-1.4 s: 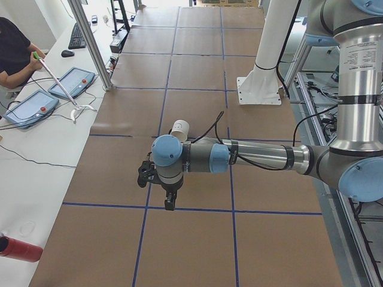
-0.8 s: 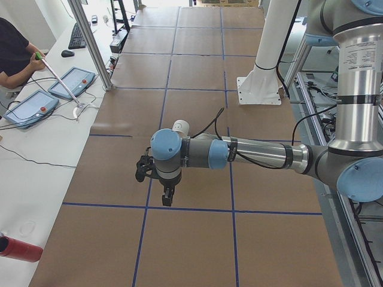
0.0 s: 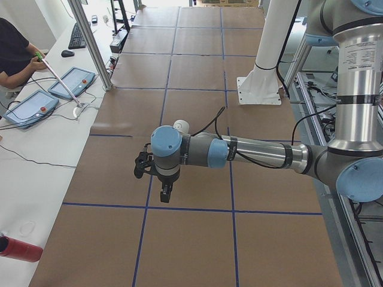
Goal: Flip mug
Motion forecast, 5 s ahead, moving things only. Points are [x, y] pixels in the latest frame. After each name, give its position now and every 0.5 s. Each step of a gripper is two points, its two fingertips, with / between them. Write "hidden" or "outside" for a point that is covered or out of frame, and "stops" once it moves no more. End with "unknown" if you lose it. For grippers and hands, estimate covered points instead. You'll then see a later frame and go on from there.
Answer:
robot's left gripper: [167, 198]/[172, 176] [163, 185]/[165, 165] [170, 173]/[167, 155] [171, 162]/[170, 145] [176, 148]/[178, 132] [176, 142]/[177, 126] [179, 137]/[178, 122] [179, 135]/[178, 121] [179, 132]/[179, 120] [179, 128]/[179, 122] [180, 123]/[180, 122]

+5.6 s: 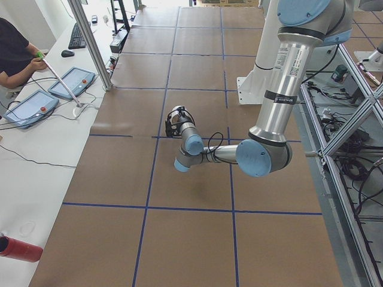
white mug with black handle: [178, 115] [174, 98] [174, 84] [183, 80] [183, 83] stops
robot's left gripper: [177, 107]/[177, 106] [170, 91]/[169, 90] [169, 79]/[169, 78] [179, 80]/[179, 79] [180, 80]/[179, 80] [180, 83]/[179, 82] [181, 84]/[181, 83] [181, 83]/[181, 83] [182, 83]/[181, 82] [183, 81]/[179, 74] [179, 71]/[175, 63]

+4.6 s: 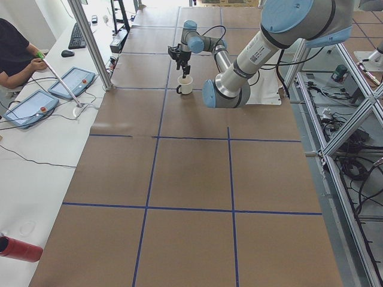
robot's left gripper: [183, 78]/[178, 70] [177, 71]/[173, 62] [156, 79]/[157, 69] [128, 115]/[138, 103] [145, 174]/[154, 156] [175, 206]/[181, 184] [182, 206]/[186, 183] [177, 205]/[183, 183] [177, 207]/[182, 184] [175, 206]/[180, 184] [170, 205]/[176, 182]

